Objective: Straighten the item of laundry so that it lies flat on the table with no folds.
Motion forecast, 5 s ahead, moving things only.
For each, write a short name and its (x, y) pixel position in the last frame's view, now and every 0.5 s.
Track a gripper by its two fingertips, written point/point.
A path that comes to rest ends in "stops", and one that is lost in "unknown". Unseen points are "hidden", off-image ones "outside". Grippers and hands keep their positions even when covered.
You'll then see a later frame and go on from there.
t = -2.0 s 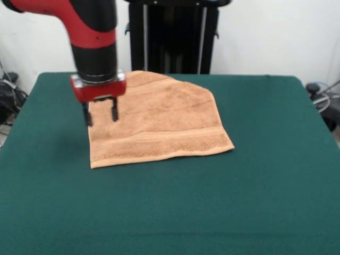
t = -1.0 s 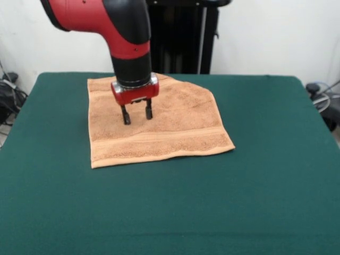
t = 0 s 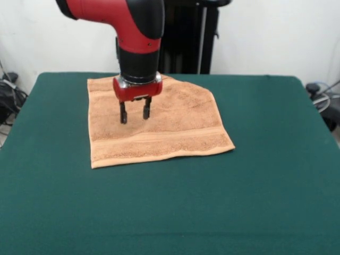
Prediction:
gripper: (142, 118)/(127, 122) (130, 118)/(114, 121) (123, 123)/(107, 126) (123, 123)/(107, 126) (121, 124)/(108, 126) stops

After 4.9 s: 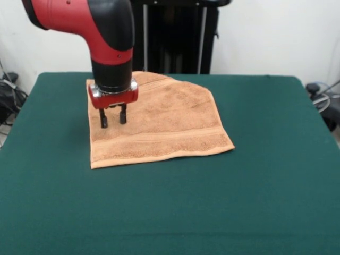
orange towel: (153, 119) (150, 120) (149, 121) (149, 121) (149, 121) (149, 121) (149, 121) (149, 121) (148, 123) (140, 134) (130, 147)
gripper: (121, 124)/(109, 127) (115, 126)/(109, 127) (111, 127)/(111, 127) (111, 127)/(111, 127) (111, 127)/(111, 127) (111, 128)/(111, 128) (110, 128)/(110, 128) (110, 129)/(110, 129) (110, 129)/(110, 129) (102, 144)/(102, 144) (90, 159)/(90, 159)

